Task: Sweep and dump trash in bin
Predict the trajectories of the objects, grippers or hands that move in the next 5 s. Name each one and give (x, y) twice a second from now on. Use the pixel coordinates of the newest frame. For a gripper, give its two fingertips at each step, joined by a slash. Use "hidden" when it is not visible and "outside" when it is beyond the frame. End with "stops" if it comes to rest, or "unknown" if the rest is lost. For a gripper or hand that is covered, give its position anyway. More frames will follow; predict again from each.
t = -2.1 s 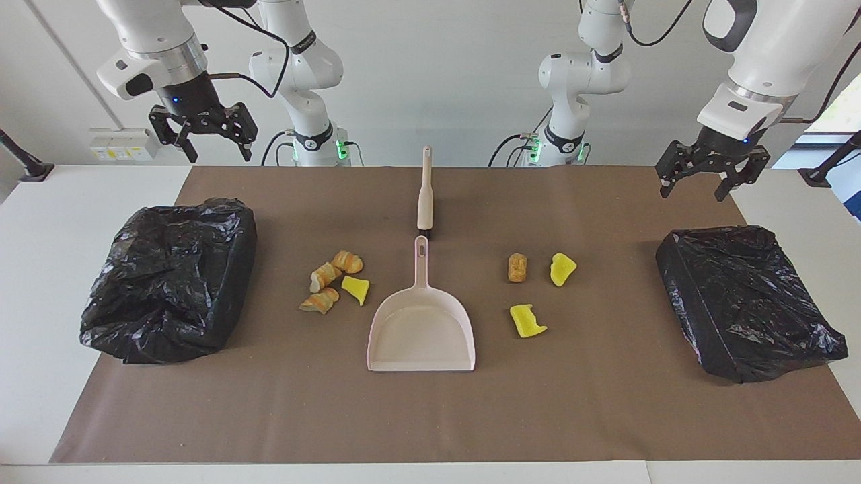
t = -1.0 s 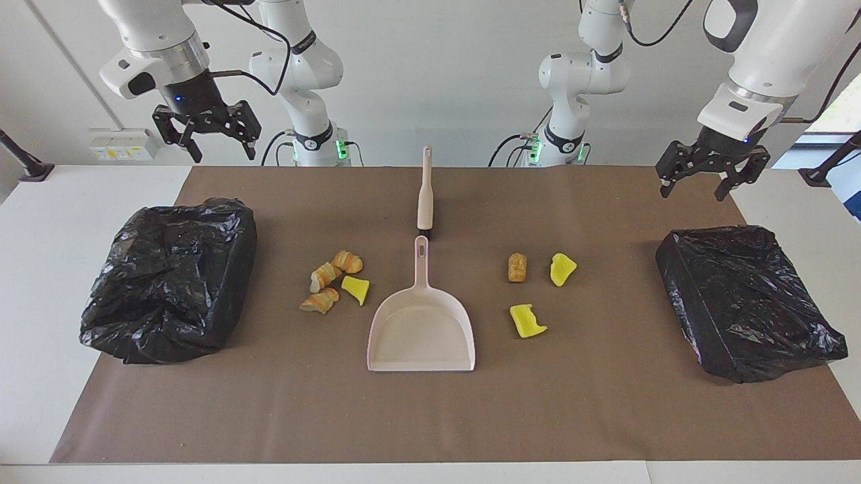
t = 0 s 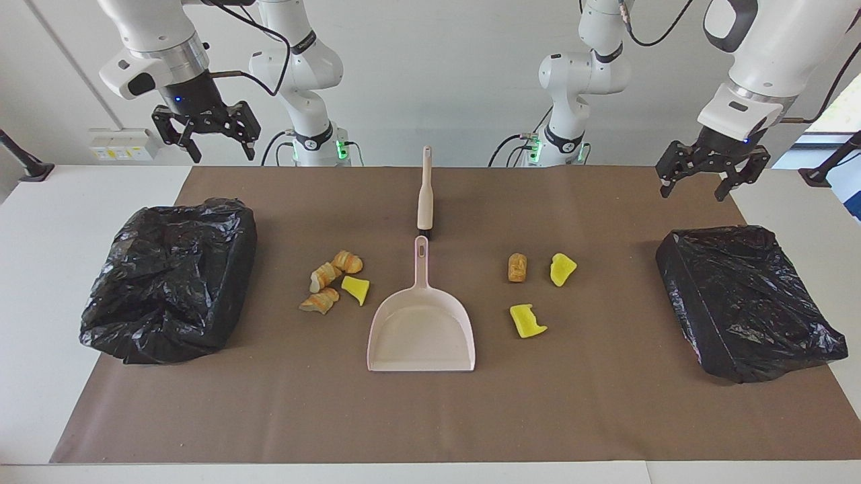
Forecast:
robot's left gripper: (668, 194)/(719, 197) (668, 194)/(719, 197) (668, 194)/(719, 197) (668, 194)/(719, 197) (668, 194)/(719, 197) (668, 194)/(719, 197) (668, 194)/(719, 197) (668, 194)/(719, 197) (657, 194)/(708, 197) (610, 195)/(660, 201) (535, 196)/(576, 202)
robot's right gripper: (201, 160)/(250, 158) (198, 160)/(248, 158) (200, 159)/(249, 156) (220, 183)/(268, 180) (282, 238)/(326, 237) (346, 267)/(387, 270) (395, 271)/(434, 271) (398, 269)/(435, 268) (398, 269)/(433, 268) (412, 269)/(424, 268) (378, 277)/(390, 272)

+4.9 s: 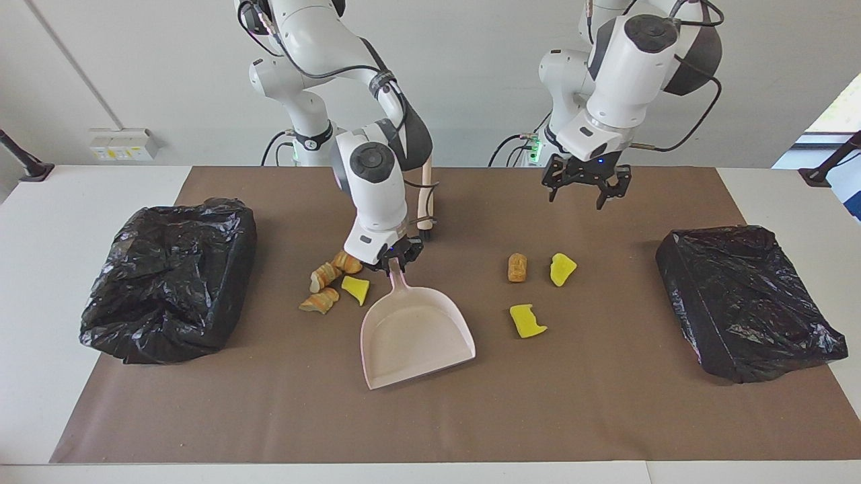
pink dustpan: (413, 329) (399, 330) (402, 321) (410, 305) (410, 304) (412, 304) (431, 294) (442, 289) (456, 287) stops
beige hand brush: (425, 196) (425, 196) (425, 196) (425, 196) (423, 196) (434, 194) (456, 196) (536, 213) (579, 236) (540, 251) (508, 248)
brown bread roll: (517, 268) (517, 268) (517, 268) (517, 268) (517, 268) (517, 268) (517, 268) (517, 268) (517, 268) (509, 267) (464, 263)
rounded yellow sponge piece: (562, 269) (562, 269) (562, 269) (562, 269) (562, 269) (562, 269) (562, 269) (562, 269) (562, 269) (529, 273) (491, 271)
robot's left gripper: (553, 200)/(597, 206) (464, 179)/(500, 184) (415, 172)/(440, 175) (413, 172)/(436, 174) (421, 173)/(430, 174) (434, 167)/(442, 168) (480, 172)/(489, 171) (555, 190)/(564, 187) (563, 214)/(571, 211) (520, 221)/(529, 220) (481, 210)/(490, 212)
robot's right gripper: (388, 274)/(400, 270) (349, 288)/(359, 280) (350, 289)/(356, 278) (352, 289)/(357, 278) (353, 289)/(357, 278) (355, 289)/(359, 278) (385, 277)/(387, 267) (397, 274)/(400, 264) stops

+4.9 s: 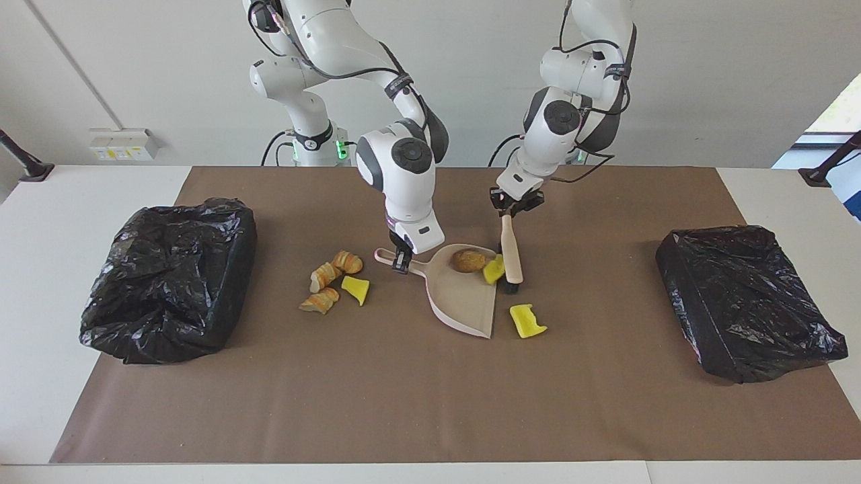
pink dustpan: (457, 286) (455, 288) (455, 288) (455, 288) (455, 288) (455, 288) (438, 290) (368, 290) (272, 281) (185, 255) (157, 235)
beige hand brush: (510, 247) (496, 254) (511, 269) (535, 292) (519, 289) (500, 282) (542, 284) (531, 275) (486, 241) (459, 204) (451, 194)
brown bread roll: (467, 261) (443, 278) (443, 278) (443, 278) (442, 278) (441, 278) (426, 278) (357, 275) (263, 265) (177, 240) (149, 221)
rounded yellow sponge piece: (494, 270) (470, 278) (470, 278) (471, 278) (466, 273) (463, 269) (448, 271) (384, 270) (295, 259) (209, 235) (180, 217)
L-shaped yellow sponge piece: (526, 321) (526, 321) (520, 319) (511, 316) (486, 301) (470, 292) (454, 296) (381, 298) (285, 289) (197, 264) (171, 245)
robot's left gripper: (484, 210)/(493, 212) (500, 227)/(510, 228) (573, 260)/(584, 261) (577, 270)/(587, 274) (524, 250)/(533, 255) (514, 247)/(524, 251) (551, 245)/(561, 248) (539, 241)/(548, 244) (483, 209)/(493, 210) (450, 172)/(459, 172) (442, 168)/(450, 168)
robot's right gripper: (403, 272)/(406, 262) (401, 271)/(405, 261) (401, 270)/(405, 260) (401, 270)/(405, 260) (401, 269)/(405, 260) (401, 269)/(406, 260) (392, 268)/(397, 258) (315, 256)/(324, 247) (220, 239)/(232, 230) (119, 218)/(132, 209) (80, 198)/(90, 187)

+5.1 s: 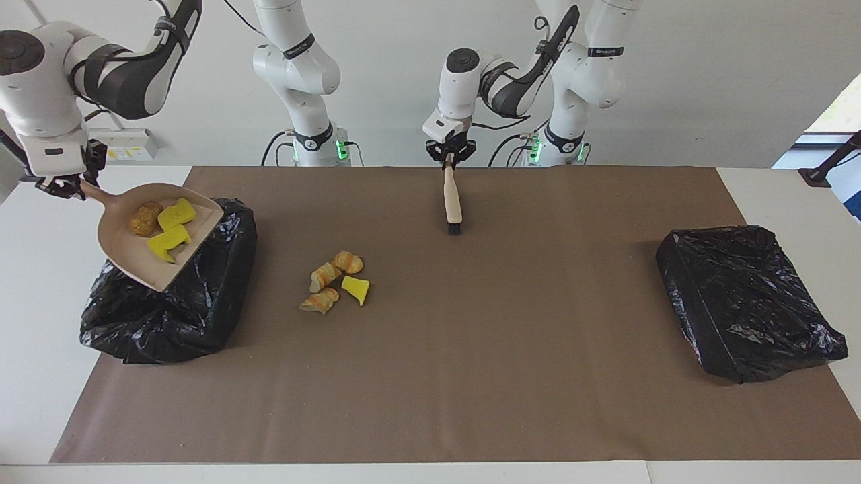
pink dustpan: (153, 231) (153, 230) (144, 222) (136, 213) (197, 238) (311, 272) (354, 293) (391, 311) (441, 328) (455, 332) (455, 332)
brown bread roll: (145, 218) (178, 233) (198, 242) (198, 243) hidden (198, 243) stops
rounded yellow sponge piece: (176, 214) (202, 222) (217, 227) (217, 227) hidden (217, 227) stops
L-shaped yellow sponge piece: (168, 242) (193, 256) (209, 265) stops
robot's left gripper: (441, 168)/(451, 168) (436, 173)/(467, 175) (479, 193)/(517, 200) (542, 189)/(589, 195) (631, 166)/(682, 171) (652, 163)/(703, 166) (650, 157)/(701, 160) (650, 156)/(700, 159) (650, 155)/(700, 158) (651, 156)/(702, 159) (640, 182)/(693, 186)
robot's right gripper: (79, 199)/(89, 188) (80, 202)/(88, 191) (66, 196)/(74, 184) (51, 166)/(63, 156) (123, 188)/(138, 180) (278, 211)/(292, 208) (378, 246)/(392, 246) (448, 268)/(461, 268) (449, 275)/(462, 275) (447, 276)/(463, 276) (438, 238)/(476, 238)

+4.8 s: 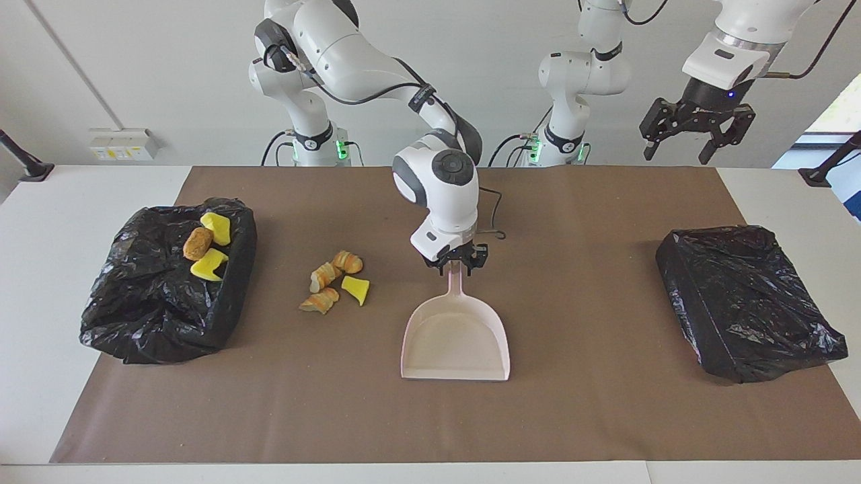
pink dustpan: (455, 332) (455, 332) (455, 332) (455, 332) (455, 332) (455, 332) (464, 334) (470, 333) (473, 325) (468, 305) (459, 285)
beige hand brush: hidden (449, 191) (449, 191) (449, 191) (449, 191) (449, 191) (419, 197) (384, 207) (334, 232) (296, 263) (299, 279)
robot's left gripper: (651, 163)/(703, 166) (594, 222)/(645, 231) (506, 268)/(550, 278) (445, 278)/(483, 286) (438, 277)/(473, 283) (454, 284)/(466, 287) (482, 284)/(495, 289) (500, 284)/(511, 291) (520, 285)/(527, 294) (505, 269)/(510, 279) (503, 258)/(507, 268)
robot's right gripper: (439, 262)/(473, 262) (439, 198)/(475, 197) (431, 166)/(463, 165) (431, 164)/(461, 162) (433, 164)/(458, 162) (441, 166)/(450, 165) (425, 163)/(434, 163) (365, 177)/(375, 177) (303, 210)/(314, 210) (276, 238)/(286, 238) (308, 234)/(318, 234)

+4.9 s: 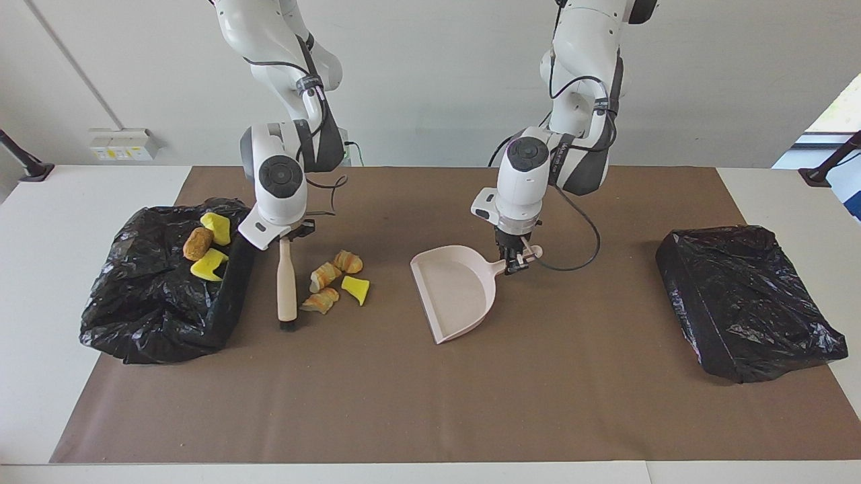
beige hand brush: (287, 281) (338, 272) (385, 262) (413, 255) (398, 246) (334, 225) (354, 224) (401, 226) (422, 224) (409, 223) (402, 227)
wedge-shaped yellow sponge piece: (357, 289) (391, 288) (426, 287) (450, 285) stops
small croissant: (347, 262) (358, 254) (365, 249) (366, 249) (366, 249) (366, 249) (370, 249) (401, 253) (414, 257) stops
small croissant: (324, 276) (365, 269) (408, 261) (439, 255) (441, 255) (440, 255) (440, 255) (440, 255) (447, 256) stops
small croissant: (320, 301) (364, 293) (406, 285) (431, 281) stops
robot's right gripper: (294, 236)/(304, 236) (341, 229)/(351, 229) (392, 223)/(401, 223) (421, 213)/(430, 213) (362, 202)/(372, 203) (339, 184)/(349, 186) (371, 186)/(379, 188) (423, 195)/(431, 196) (446, 184)/(455, 185) (406, 184)/(416, 186) (379, 194)/(388, 195)

